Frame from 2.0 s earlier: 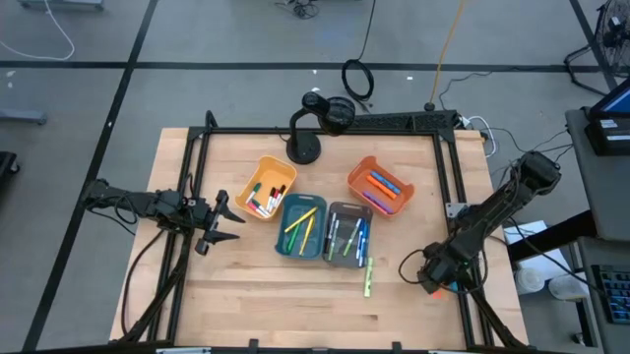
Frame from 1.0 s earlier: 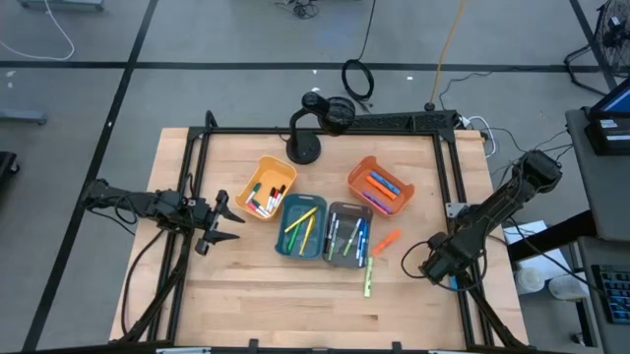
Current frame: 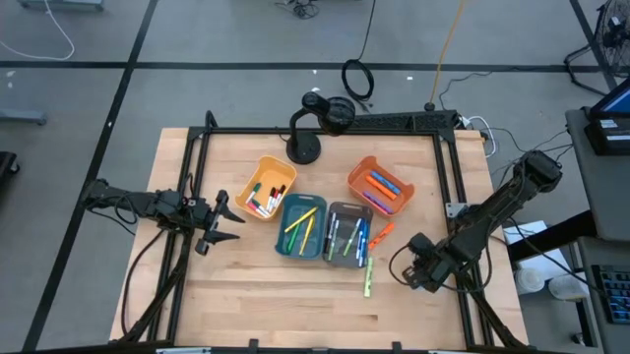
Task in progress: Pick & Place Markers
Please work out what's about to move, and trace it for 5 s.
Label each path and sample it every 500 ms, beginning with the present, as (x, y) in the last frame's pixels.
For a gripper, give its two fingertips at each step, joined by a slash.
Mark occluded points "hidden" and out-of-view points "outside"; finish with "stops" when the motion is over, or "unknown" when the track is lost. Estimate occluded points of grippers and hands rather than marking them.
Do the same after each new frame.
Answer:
blue marker: hidden (421, 269) (429, 269) (442, 269) (450, 273) (452, 279) (448, 281) (443, 282) (433, 287) (403, 294) (369, 262)
robot's right gripper: (419, 270)/(420, 270) (403, 270)/(410, 264) (415, 276)/(422, 271) (431, 265)/(440, 261) (439, 267)/(448, 263) (451, 284)/(462, 281) (448, 279)/(458, 276) (440, 269)/(449, 266) (435, 272)/(437, 271) (395, 297)/(396, 295) (368, 275)/(366, 272)

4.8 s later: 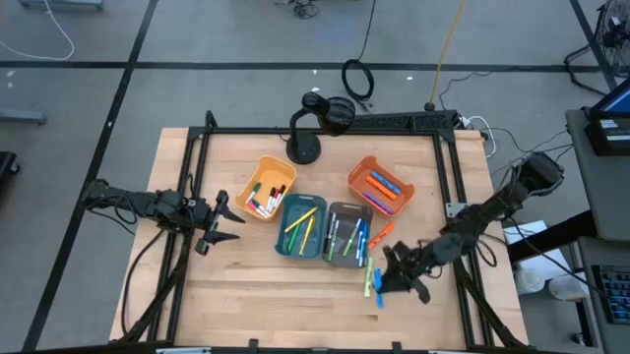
orange marker: (381, 235) (381, 235) (381, 235) (381, 235) (381, 235) (381, 235) hidden hidden hidden hidden (376, 249)
blue marker: (379, 288) (349, 209) (369, 195) (382, 184) (376, 187) (375, 188) (374, 187) (374, 187) (376, 189) (380, 192) (383, 192)
robot's right gripper: (377, 294)/(376, 291) (345, 215)/(345, 212) (376, 179)/(378, 177) (372, 186)/(376, 182) (367, 208)/(369, 199) (380, 239)/(381, 229) (382, 244)/(381, 235) (381, 245)/(380, 236) (385, 249)/(385, 246) (389, 260)/(390, 258) (373, 258)/(373, 256)

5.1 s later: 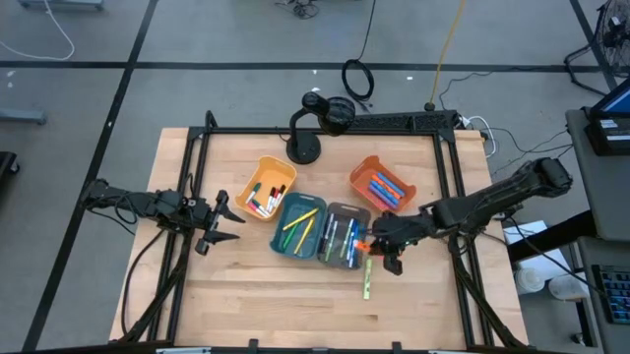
orange marker: (372, 249) (381, 202) (381, 186) stops
light green marker: (367, 279) (369, 279) (369, 279) (369, 279) (369, 279) hidden hidden hidden (383, 323) (366, 248) (359, 196)
robot's right gripper: (369, 254)/(369, 252) (372, 199)/(374, 197) (378, 184)/(383, 179) (363, 213)/(364, 207) (355, 285)/(353, 277) (371, 297)/(368, 290) (373, 286)/(369, 280) (377, 287)/(374, 281) (383, 321)/(382, 318) (346, 302)/(345, 299) (370, 177)/(371, 175)

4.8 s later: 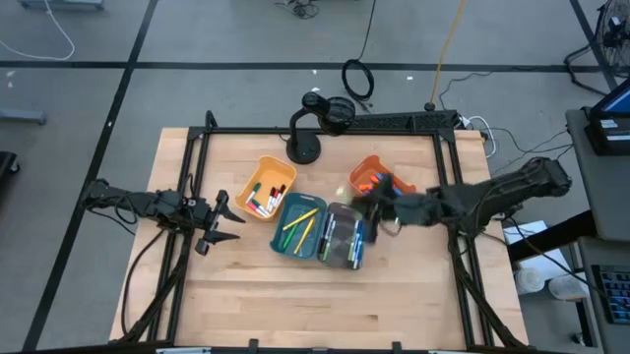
light green marker: (354, 197) (366, 195) (377, 193) (386, 192) stops
robot's right gripper: (343, 209)/(344, 207) (381, 176)/(383, 174) (384, 185)/(390, 179) (387, 193)/(391, 186) (406, 190)/(407, 183) (398, 189)/(399, 180) (393, 196)/(395, 187) stops

